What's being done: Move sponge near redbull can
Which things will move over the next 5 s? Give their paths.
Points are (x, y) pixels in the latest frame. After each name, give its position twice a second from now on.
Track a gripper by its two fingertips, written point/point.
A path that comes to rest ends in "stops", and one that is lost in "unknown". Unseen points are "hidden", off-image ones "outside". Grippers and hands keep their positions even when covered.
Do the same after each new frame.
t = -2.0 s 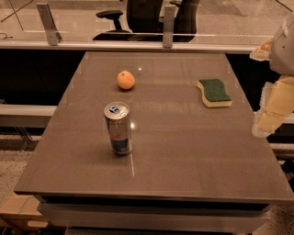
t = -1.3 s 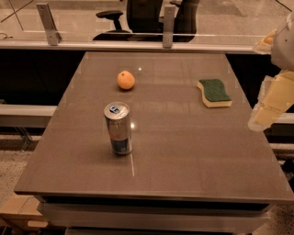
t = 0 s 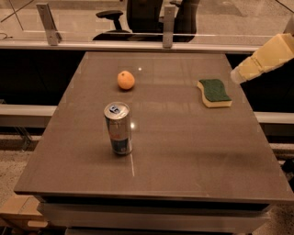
robot gripper with yellow fingers: (235, 78)/(290, 56) (229, 69)/(292, 61) (225, 62)/(292, 65) (242, 55)/(292, 54) (233, 57)/(292, 53) (216, 67)/(284, 58) (199, 83)/(266, 68) (188, 82)/(254, 68) (184, 78)/(248, 64) (181, 75)/(244, 62) (184, 79)/(244, 66)

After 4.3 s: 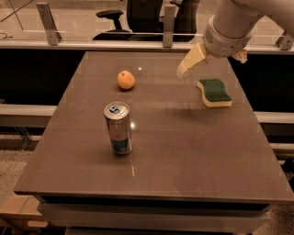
green and yellow sponge: (214, 93) (214, 93) (214, 93) (214, 93) (214, 93) (214, 93) (214, 93) (212, 94) (215, 93) (220, 90) (224, 85)
robot gripper with yellow fingers: (181, 74)/(243, 61) (183, 78)/(244, 65) (185, 81)/(244, 69) (187, 83)/(245, 72) (187, 84)/(244, 73) (188, 92)/(244, 81) (188, 98)/(243, 87) (193, 98)/(231, 91) (201, 98)/(229, 91) (209, 96)/(233, 87) (214, 91)/(237, 82)

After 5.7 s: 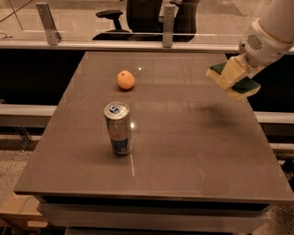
green and yellow sponge: (233, 81) (246, 86) (256, 100) (258, 118) (249, 135) (232, 143) (217, 151) (201, 158) (185, 161) (175, 155) (172, 149)
robot gripper with yellow fingers: (223, 87)/(243, 77) (236, 93)/(256, 80) (247, 109)/(263, 93) (251, 130)/(263, 109) (244, 150)/(254, 125) (229, 159)/(238, 133) (214, 168)/(223, 140) (199, 176)/(206, 147) (183, 180)/(190, 150) (173, 174)/(180, 145) (169, 166)/(178, 139)

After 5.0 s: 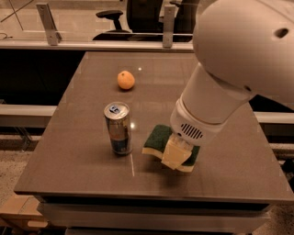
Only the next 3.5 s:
green and yellow sponge: (172, 149) (173, 149) (174, 153) (173, 155) (173, 157) (171, 161) stops
robot gripper with yellow fingers: (169, 166)/(178, 139) (170, 166)/(179, 140) (170, 169)/(180, 143) (169, 172)/(179, 146) (170, 174)/(179, 147) (166, 179)/(181, 143) (159, 194)/(188, 127) (160, 189)/(189, 122)

